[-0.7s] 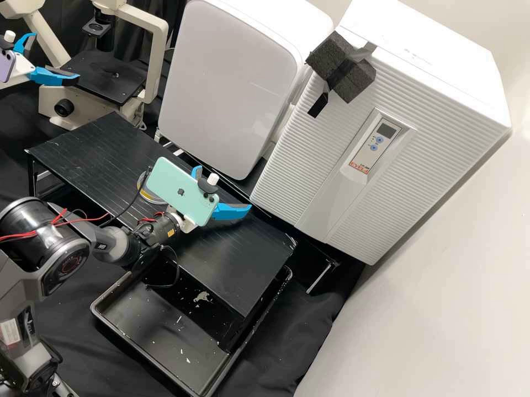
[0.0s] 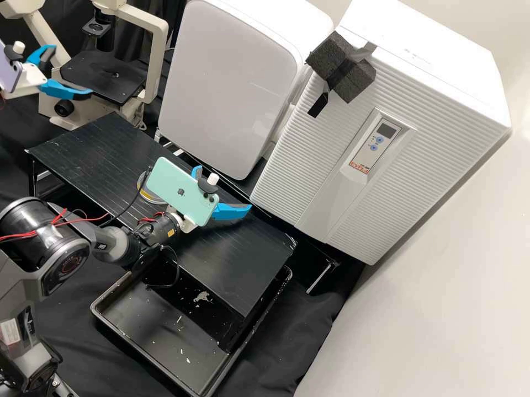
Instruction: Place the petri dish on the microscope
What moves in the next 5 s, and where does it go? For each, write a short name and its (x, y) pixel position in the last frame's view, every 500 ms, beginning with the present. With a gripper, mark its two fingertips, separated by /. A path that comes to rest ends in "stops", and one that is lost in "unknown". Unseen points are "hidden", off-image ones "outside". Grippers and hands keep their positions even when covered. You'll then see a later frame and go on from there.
left gripper: (56, 46)/(93, 92) (108, 96)/(118, 148) (134, 131)/(130, 180) (141, 148)/(130, 197) (149, 154)/(137, 205) (159, 157)/(150, 208) (165, 160)/(154, 210) (166, 161)/(156, 210) (168, 165)/(158, 209) stops

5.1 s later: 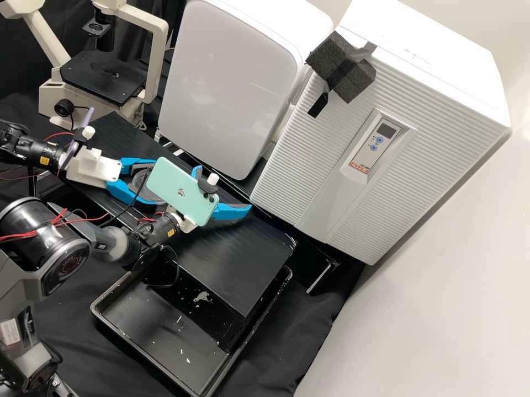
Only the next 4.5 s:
clear petri dish: (151, 185) (125, 140) (103, 104) (91, 82) (93, 74) (100, 71) (104, 69) stops
left gripper: (163, 165)/(155, 204) (133, 120)/(135, 156) (104, 86)/(118, 118) (88, 65)/(108, 94) (88, 57)/(111, 85) (93, 55)/(119, 81) (93, 53)/(121, 80) (84, 53)/(116, 83) (75, 53)/(111, 85) (70, 53)/(108, 87)

